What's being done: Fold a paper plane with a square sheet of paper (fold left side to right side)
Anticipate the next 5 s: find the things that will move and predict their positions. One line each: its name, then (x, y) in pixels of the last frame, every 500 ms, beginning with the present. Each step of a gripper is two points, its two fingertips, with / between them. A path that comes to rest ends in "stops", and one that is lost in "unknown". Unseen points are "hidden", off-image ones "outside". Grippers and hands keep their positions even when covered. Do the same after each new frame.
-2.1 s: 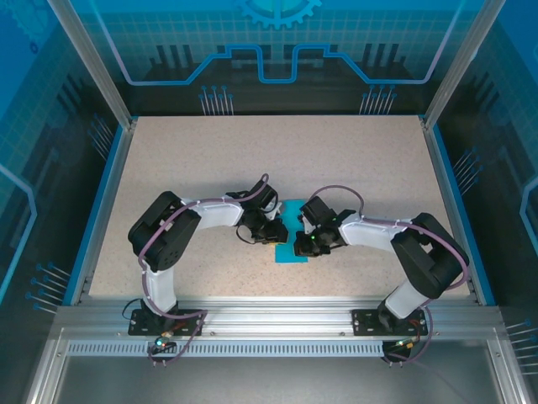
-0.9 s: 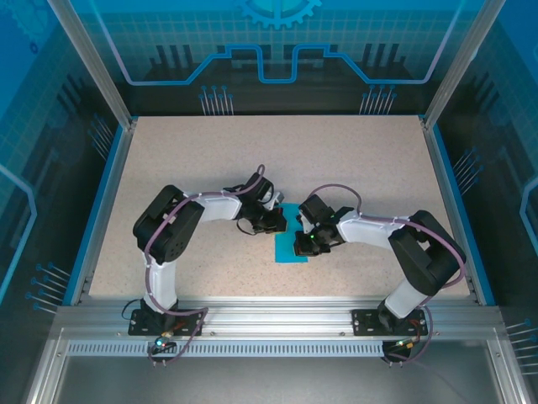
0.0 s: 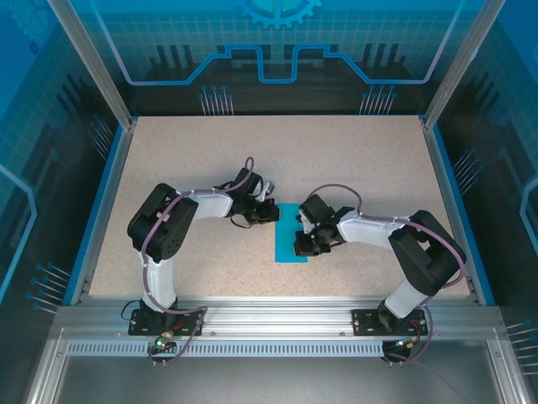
robot's left gripper: (278, 219)/(279, 219) (275, 207)/(276, 207) (285, 217)/(286, 217) (285, 218)/(286, 218) (284, 217)/(285, 217) (283, 210)/(284, 210) (276, 198)/(277, 198) (267, 188)/(273, 186) (277, 220)/(283, 219) (280, 223)/(286, 222) (281, 224)/(286, 224)
robot's right gripper: (299, 254)/(299, 254) (299, 254)/(299, 254) (299, 254)/(299, 254) (299, 254)/(299, 254) (299, 254)/(299, 254) (299, 253)/(299, 253) (299, 254)/(299, 253) (293, 248)/(300, 248) (302, 228)/(317, 230) (307, 237)/(320, 241) (302, 240)/(312, 244)

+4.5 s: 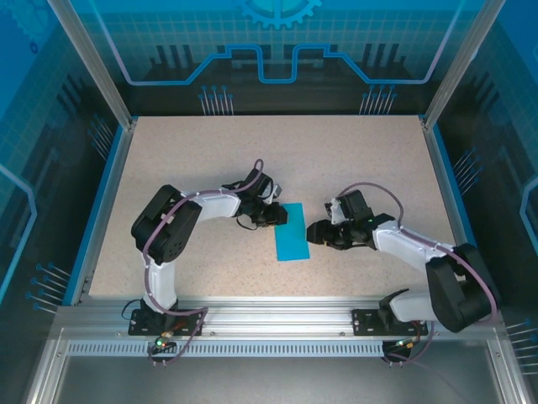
robot's left gripper: (280, 223)/(286, 223) (281, 224)/(286, 224) (281, 224)/(286, 224) (281, 224)/(286, 224) (281, 224)/(288, 223) (272, 212)/(286, 214) (281, 245)/(296, 259) (296, 245)/(312, 264) (295, 245)/(304, 255) (298, 250)/(299, 250) (294, 248)/(294, 249)
robot's right gripper: (307, 237)/(320, 241) (302, 240)/(312, 245) (300, 244)/(310, 248) (295, 245)/(306, 249) (295, 241)/(305, 245) (296, 232)/(304, 237) (294, 224)/(302, 229) (294, 224)/(302, 229) (294, 225)/(302, 230) (294, 222)/(303, 227) (310, 216)/(317, 219)

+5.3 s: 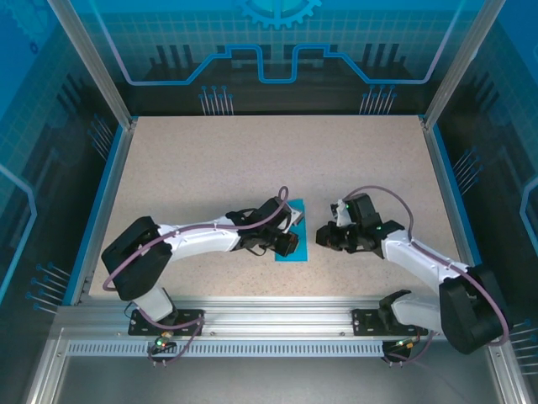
robot's left gripper: (294, 245)/(294, 246) (289, 242)/(290, 242) (283, 237)/(284, 238) stops
robot's right gripper: (315, 239)/(317, 240) (304, 256)/(305, 256) stops

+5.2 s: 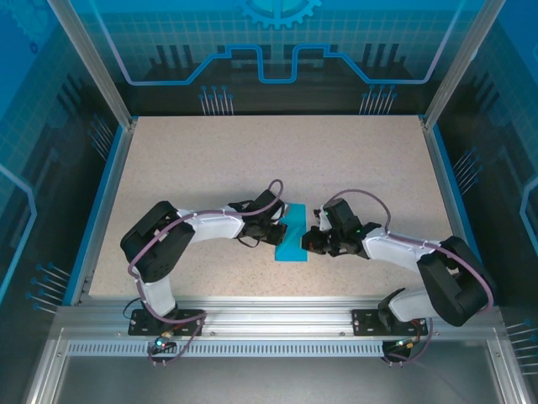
robot's left gripper: (279, 237)/(280, 237) (280, 237)/(280, 237) (280, 237)/(280, 238) (280, 237)/(280, 238) (276, 236)/(281, 238) (277, 236)/(283, 238) (286, 252)/(290, 253) (283, 253)/(288, 254) (281, 254)/(285, 255) (279, 256)/(282, 256) (276, 259)/(277, 260)
robot's right gripper: (302, 245)/(302, 245) (291, 230)/(291, 230) (289, 232)/(289, 232) (292, 236)/(292, 236) stops

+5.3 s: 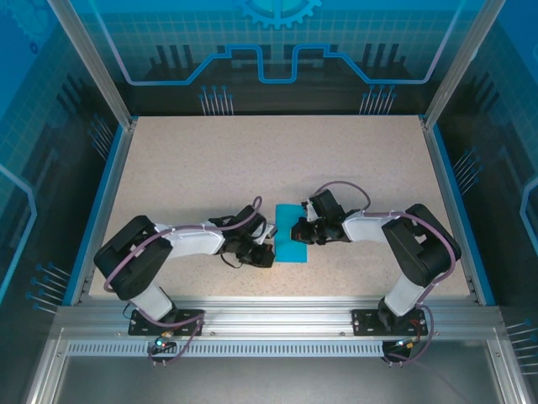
robot's left gripper: (270, 264)/(271, 264) (279, 253)/(280, 253) (278, 257)/(279, 257) (278, 256)/(279, 257) (278, 256)/(279, 257) (279, 255)/(280, 256) (279, 255)/(280, 255) (279, 255)/(280, 255) (282, 252)/(284, 252) (293, 248)/(294, 249) (290, 251)/(291, 251)
robot's right gripper: (293, 237)/(293, 237) (293, 237)/(293, 237) (295, 236)/(295, 236) (286, 244)/(286, 244) (286, 247)/(286, 247) (290, 246)/(290, 246) (299, 238)/(299, 238) (307, 232)/(307, 232) stops

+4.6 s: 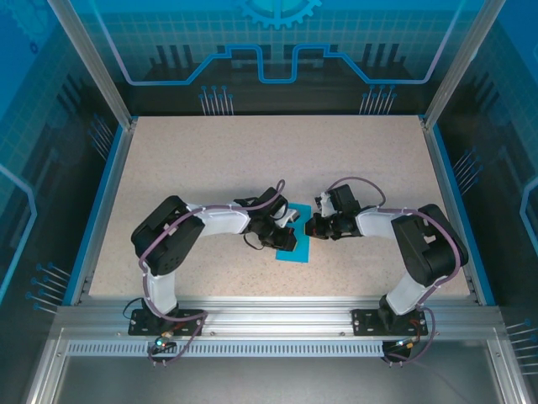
blue folded paper: (293, 232) (293, 232) (293, 232) (293, 232) (293, 232) (293, 232) (292, 232) (292, 230) (293, 216) (291, 176) (285, 175)
robot's left gripper: (292, 249)/(293, 249) (290, 251)/(291, 251) (279, 258)/(280, 258) (266, 251)/(275, 252) (274, 234)/(285, 235) (281, 232)/(282, 232) (279, 232)/(280, 232) (275, 231)/(282, 231) (254, 223)/(273, 221) (257, 200)/(270, 198) (272, 190)/(276, 194)
robot's right gripper: (306, 232)/(306, 232) (306, 232)/(306, 232) (305, 233)/(305, 233) (303, 227)/(307, 228) (309, 227)/(322, 228) (306, 235)/(319, 238) (295, 234)/(307, 238) (290, 232)/(295, 234) (293, 220)/(293, 220) (296, 184)/(296, 184) (288, 186)/(288, 185)

